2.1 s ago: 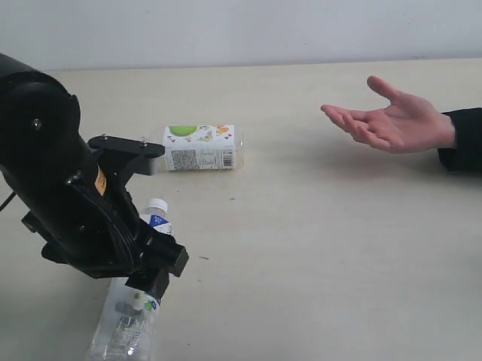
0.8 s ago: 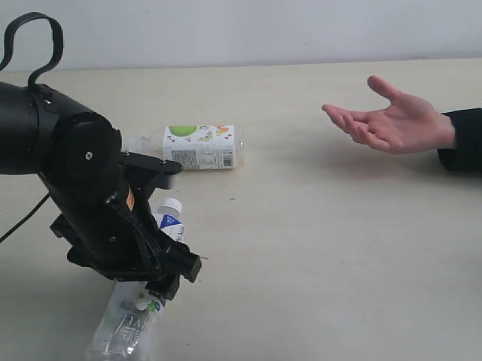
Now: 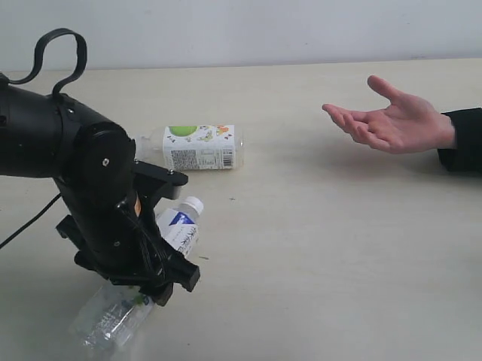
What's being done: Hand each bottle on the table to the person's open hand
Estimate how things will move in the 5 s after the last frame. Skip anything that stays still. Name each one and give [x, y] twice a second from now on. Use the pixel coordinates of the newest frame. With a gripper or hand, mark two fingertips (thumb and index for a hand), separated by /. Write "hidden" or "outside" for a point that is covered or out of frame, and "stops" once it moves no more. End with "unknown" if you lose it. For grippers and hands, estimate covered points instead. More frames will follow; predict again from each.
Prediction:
clear bottle with blue and white label: [141, 275] [192, 189] [281, 98] [365, 98] [417, 117] [413, 108] [398, 119] [395, 122] [396, 124] [396, 129] [396, 128]
person's hand: [371, 79]/[324, 107] [371, 79]/[325, 108] [372, 80]/[330, 111] [377, 82]/[335, 113] outside [392, 83]/[346, 116] [396, 82]/[348, 117] [400, 82]/[347, 116] [407, 76]/[348, 113] [406, 72]/[349, 107] [404, 71]/[351, 104]
robot's left gripper: [123, 280]/[167, 301] [163, 198]/[181, 242] [268, 53]/[284, 104] [367, 119]/[428, 127] [428, 144]/[478, 117] [398, 133]/[445, 110] [386, 134]/[432, 113] [381, 145]/[425, 125] [380, 144]/[427, 125] [372, 148]/[437, 122] [371, 146]/[442, 119]

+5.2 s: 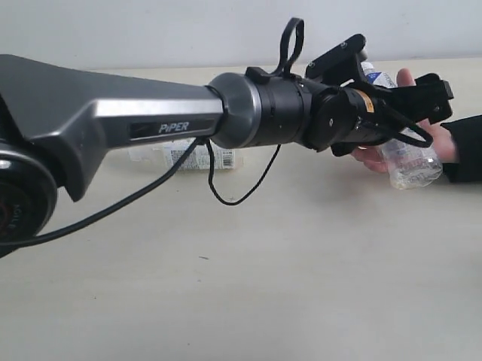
robot's left gripper: [371, 135]/[445, 108] [353, 93]/[434, 74] [373, 51]/[378, 50] [241, 79]/[246, 82] [155, 124]/[158, 127] [136, 166]/[139, 170] [134, 163]/[138, 167] [134, 163]/[138, 167] [135, 165]/[138, 169] [136, 169]/[140, 173] [137, 171]/[140, 175]

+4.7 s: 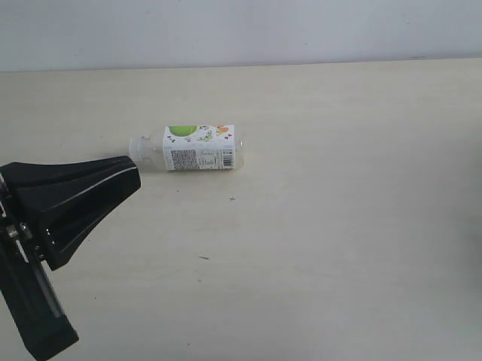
person's hand: outside outside [382, 83]/[336, 125] [376, 86]/[330, 123] [372, 86]/[326, 120] [374, 81]/[326, 116] [374, 80]/[326, 116] [372, 83]/[326, 116] stops
robot's left gripper: [137, 171]/[140, 175] [137, 173]/[141, 177] [139, 179]/[142, 183] outside outside outside [179, 103]/[179, 123] [197, 79]/[195, 122] [220, 79]/[228, 121] [234, 79]/[230, 121] [212, 94]/[213, 125]

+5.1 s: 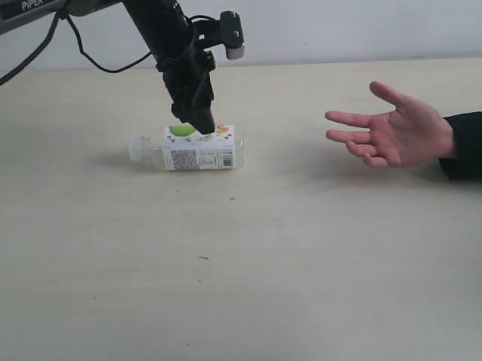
clear bottle with green and white label: [191, 148] [191, 148] [191, 148] [191, 148] [191, 148] [192, 147] [201, 143] [246, 125] [334, 132] [401, 133] [414, 128]
robot's left gripper: [211, 102]/[210, 133] [207, 111]/[210, 140] [205, 111]/[208, 141] [203, 111]/[209, 144] [202, 120]/[208, 153] [197, 134]/[202, 166] [198, 139]/[203, 164] [235, 108]/[227, 141] [364, 124]/[329, 159] [435, 111]/[391, 143] [413, 117]/[373, 144]

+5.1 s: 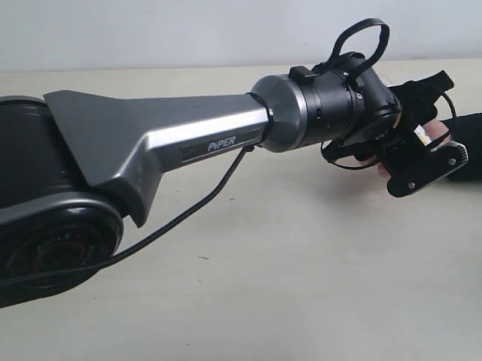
clear bottle with green and white label: [415, 128] [414, 129] [412, 132] [410, 135] [407, 138] hidden hidden hidden hidden hidden hidden
person's hand: [376, 86]/[332, 117] [380, 86]/[337, 117] [385, 84]/[339, 117] [389, 82]/[342, 117] [392, 81]/[343, 118] outside outside outside outside outside outside
robot's left gripper: [417, 117]/[376, 142] [427, 124]/[386, 148] [437, 118]/[378, 152] [444, 102]/[376, 145] [392, 83]/[333, 139] [324, 82]/[324, 90] [230, 137]/[235, 142] [80, 267]/[82, 279] outside outside outside

